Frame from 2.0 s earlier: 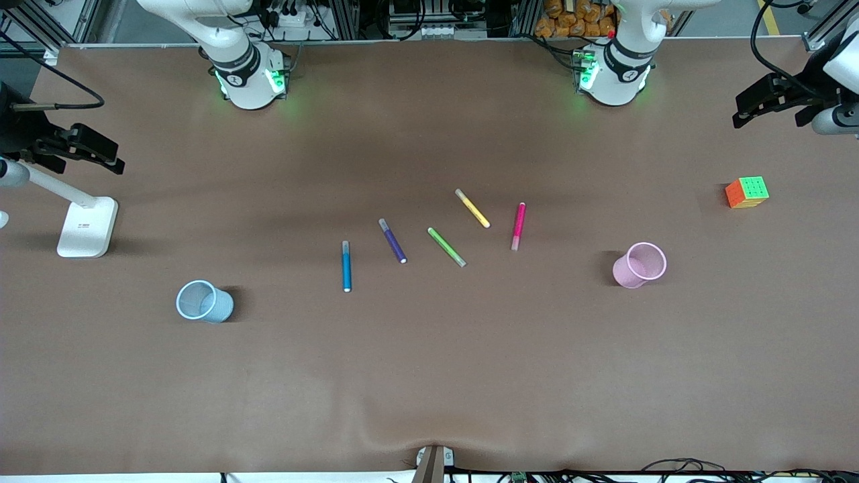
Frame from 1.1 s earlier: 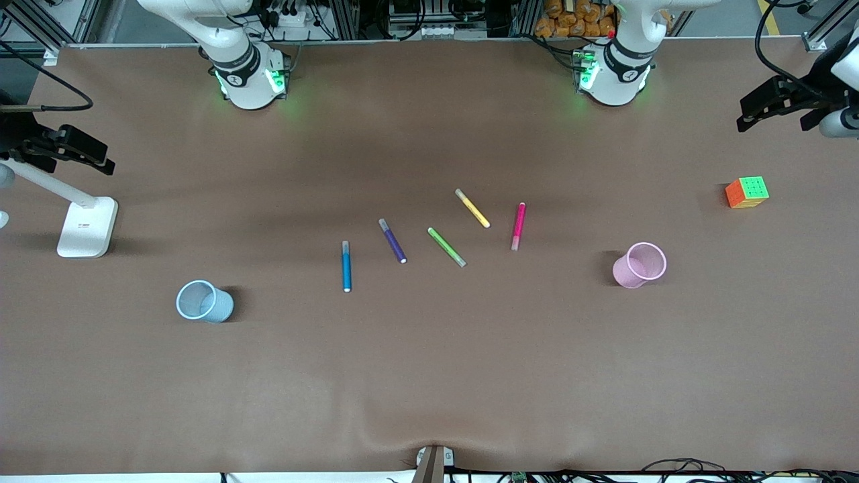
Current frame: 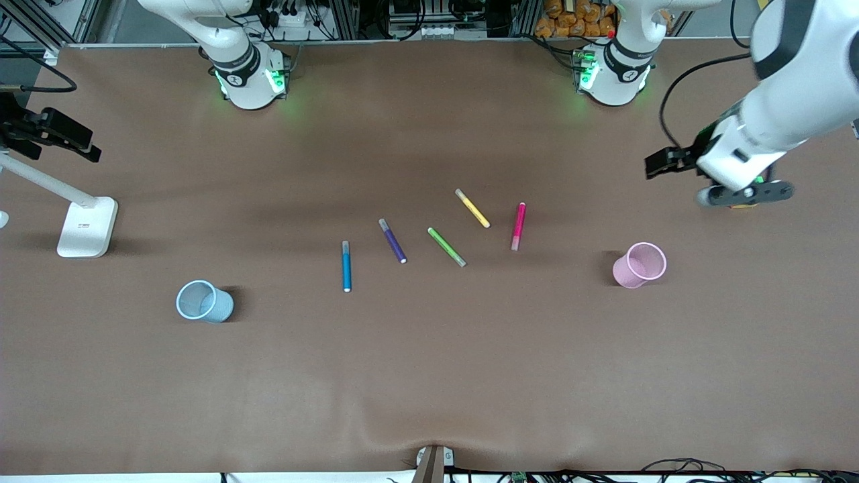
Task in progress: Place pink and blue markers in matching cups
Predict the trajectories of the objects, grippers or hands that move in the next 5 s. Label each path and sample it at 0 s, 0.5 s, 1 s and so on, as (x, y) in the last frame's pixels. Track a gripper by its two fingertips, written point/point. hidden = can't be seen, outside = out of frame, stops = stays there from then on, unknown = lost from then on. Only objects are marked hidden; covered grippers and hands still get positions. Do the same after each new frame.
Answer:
pink marker: (518, 227) (518, 227) (518, 227) (518, 227) (518, 227) (518, 227) hidden hidden hidden (570, 240) hidden
robot's left gripper: (650, 177)/(696, 174) (581, 195)/(624, 199) (547, 209)/(586, 216) (536, 223)/(568, 230) (523, 227)/(550, 234) (509, 230)/(529, 235) (510, 234)/(523, 238) (516, 238)/(522, 240) (518, 246)/(524, 248) (568, 253)/(576, 255) (644, 251)/(652, 254)
robot's right gripper: (44, 156)/(99, 158) (45, 160)/(100, 162) (92, 183)/(145, 180) (147, 204)/(196, 199) (205, 228)/(249, 221) (252, 247)/(292, 238) (287, 245)/(323, 236) (306, 247)/(341, 242) (316, 255)/(350, 250) (327, 249)/(360, 244) (329, 249)/(362, 244)

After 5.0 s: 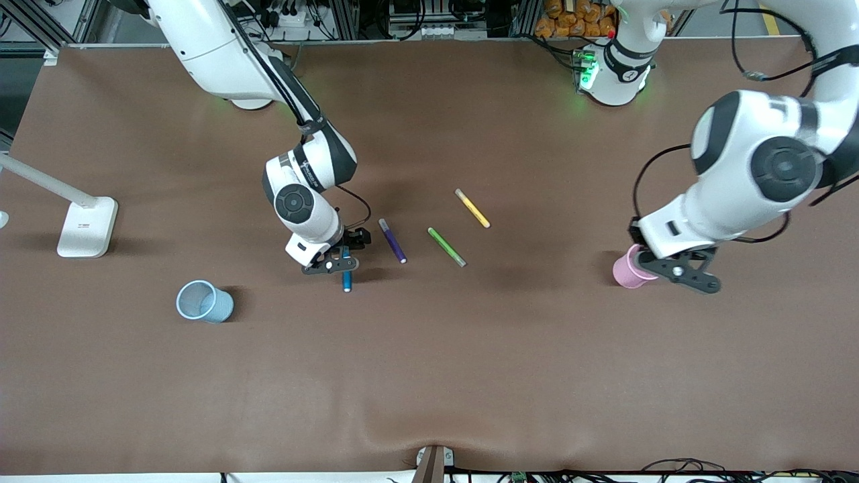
blue marker: (346, 266) (347, 266) (348, 269) (317, 279) (280, 281) (243, 279) hidden (196, 286) stops
pink marker: hidden hidden (699, 253) (688, 252) (678, 255) (672, 260) (663, 262) (651, 260) (647, 259) (643, 257) (640, 257)
robot's left gripper: (643, 251)/(651, 254) (675, 253)/(683, 257) (684, 258)/(691, 264) (665, 252)/(670, 259) (667, 255)/(670, 262) (662, 260)/(663, 268) (653, 260)/(653, 267) (640, 257)/(640, 265) (636, 252)/(635, 259) stops
robot's right gripper: (329, 249)/(362, 244) (340, 248)/(359, 245) (345, 250)/(352, 249) (321, 259)/(328, 259) (278, 255)/(285, 254) (220, 255)/(227, 252) (170, 264)/(175, 258) (158, 281)/(160, 274) (159, 297)/(158, 290) stops

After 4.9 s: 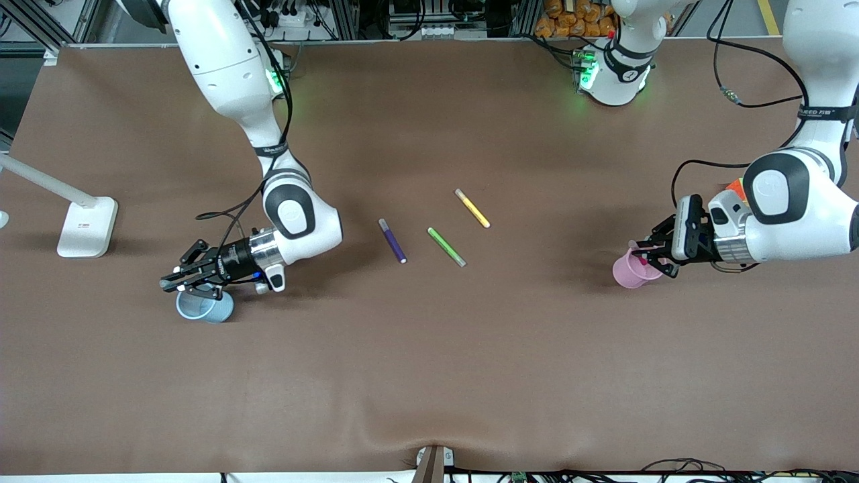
robot's left gripper: (634, 247)/(633, 253) (635, 248)/(634, 258) (641, 235)/(638, 271) (643, 232)/(642, 270) (650, 226)/(650, 266) (656, 221)/(658, 263) (641, 218)/(649, 261) (643, 215)/(662, 254) (654, 211)/(688, 240) (676, 209)/(720, 227) (706, 182)/(758, 194)
robot's right gripper: (164, 290)/(163, 282) (161, 296)/(159, 288) (165, 301)/(163, 294) (176, 313)/(169, 288) (180, 320)/(171, 283) (161, 309)/(163, 269) (161, 293)/(182, 257) (175, 267)/(216, 245) (150, 247)/(195, 236) (79, 220)/(128, 216) (36, 188)/(83, 187)

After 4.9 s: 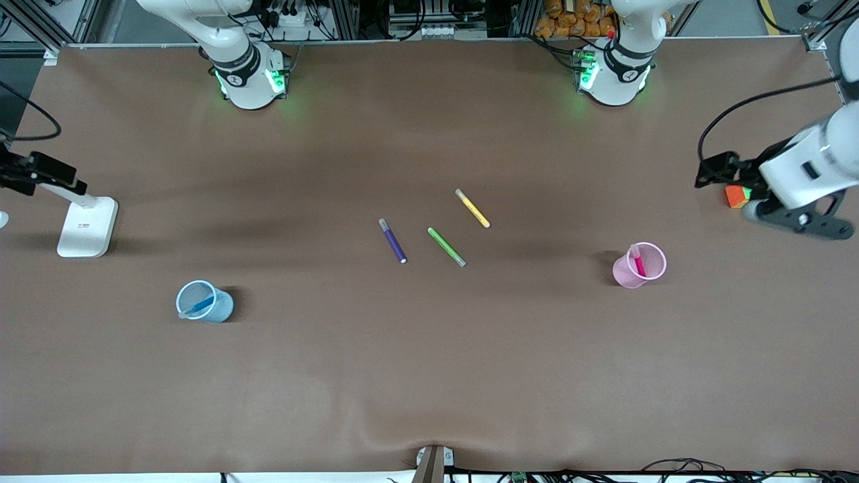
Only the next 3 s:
robot's left gripper: (700, 187)/(750, 199) (724, 166)/(779, 174) (753, 164)/(815, 166) (787, 163)/(850, 161) (785, 155)/(846, 151) (737, 133)/(794, 128) (740, 134)/(797, 129)
robot's right gripper: (38, 192)/(85, 191) (40, 176)/(91, 175) (20, 160)/(76, 160) (22, 159)/(78, 158) stops

